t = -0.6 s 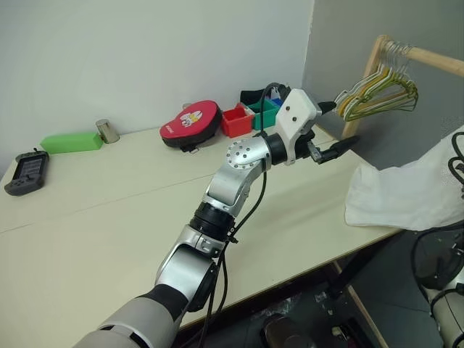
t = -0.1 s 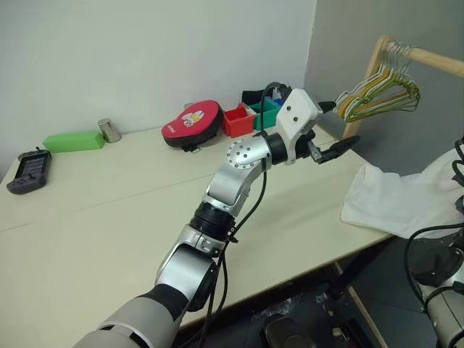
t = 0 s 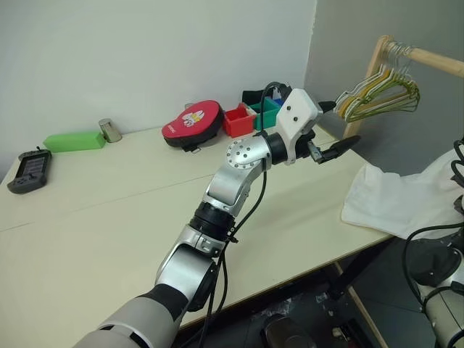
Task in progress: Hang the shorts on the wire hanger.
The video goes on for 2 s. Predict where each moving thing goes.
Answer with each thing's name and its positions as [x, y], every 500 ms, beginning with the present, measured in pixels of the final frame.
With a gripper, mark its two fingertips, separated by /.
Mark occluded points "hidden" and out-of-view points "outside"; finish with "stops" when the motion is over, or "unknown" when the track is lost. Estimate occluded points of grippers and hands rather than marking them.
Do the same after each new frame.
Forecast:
left gripper: [336, 104]/[360, 137] [335, 104]/[360, 137] [334, 104]/[358, 137] [305, 110]/[333, 139] [207, 138]/[252, 151]

